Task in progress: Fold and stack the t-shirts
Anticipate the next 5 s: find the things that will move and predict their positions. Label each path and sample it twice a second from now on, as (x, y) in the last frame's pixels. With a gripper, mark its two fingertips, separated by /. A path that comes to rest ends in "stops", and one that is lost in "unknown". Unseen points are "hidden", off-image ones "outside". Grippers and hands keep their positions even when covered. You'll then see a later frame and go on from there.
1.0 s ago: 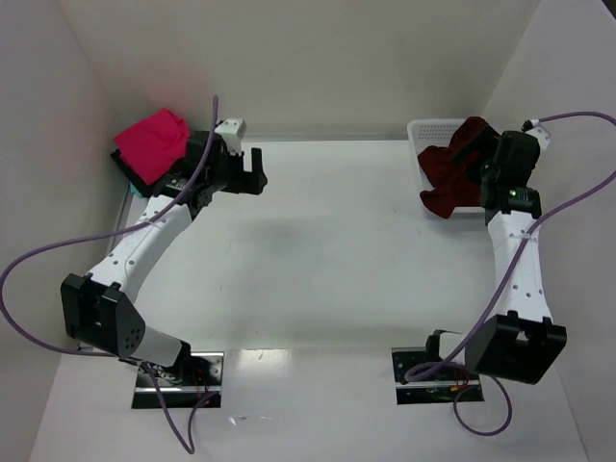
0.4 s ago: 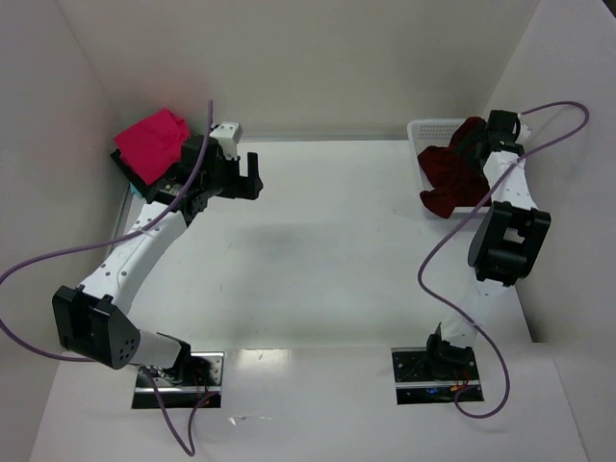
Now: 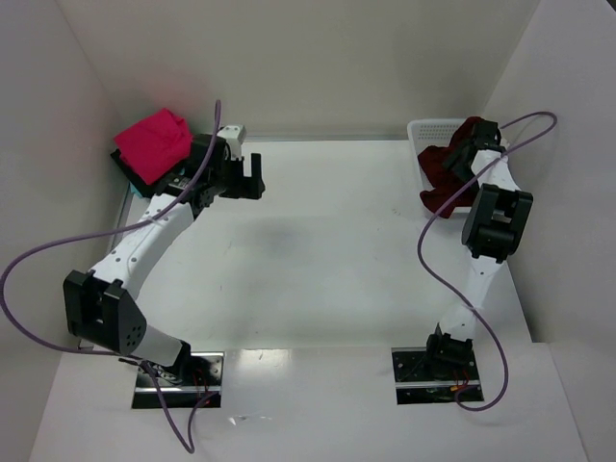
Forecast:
dark red t-shirt: (456, 169) (455, 168) (450, 163) (383, 157) (340, 165) (327, 188) (322, 223) (323, 258) (321, 265) (321, 270) (321, 270)
robot's left gripper: (233, 184)/(264, 187) (237, 190)/(267, 192) (237, 190)/(267, 192) (287, 173)/(304, 188) (327, 160)/(330, 164) (300, 154)/(300, 154) (256, 170)/(256, 170) (257, 211)/(257, 211) (243, 257)/(243, 257) (211, 293)/(237, 283) (229, 252)/(259, 248)
robot's right gripper: (450, 172)/(471, 190) (450, 173)/(465, 182) (459, 168)/(459, 168) (424, 74)/(424, 74) (374, 145)/(374, 145) (366, 182)/(366, 182) (380, 185)/(381, 186) (376, 211)/(385, 216) (341, 218)/(364, 227) (329, 209)/(354, 217) (345, 236)/(371, 244)

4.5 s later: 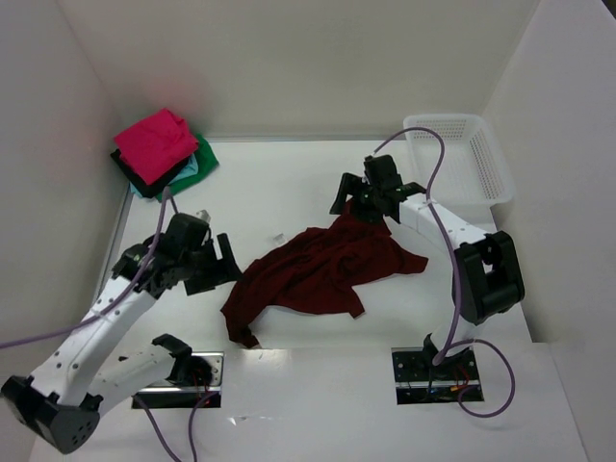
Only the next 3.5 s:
dark red t-shirt: (321, 270) (321, 270) (321, 270) (321, 270) (321, 270) (316, 258) (304, 235) (295, 223)
robot's left gripper: (215, 285)/(243, 276) (235, 244)/(265, 242) (272, 215)/(296, 220) (293, 227)/(312, 232) (307, 231)/(319, 235) (311, 226)/(311, 226) (240, 182)/(240, 182) (223, 179)/(226, 178)
robot's right gripper: (331, 212)/(356, 219) (346, 240)/(372, 248) (347, 236)/(373, 246) (355, 235)/(381, 246) (358, 245)/(376, 253) (368, 237)/(369, 238) (399, 213)/(399, 213) (403, 212)/(408, 215)

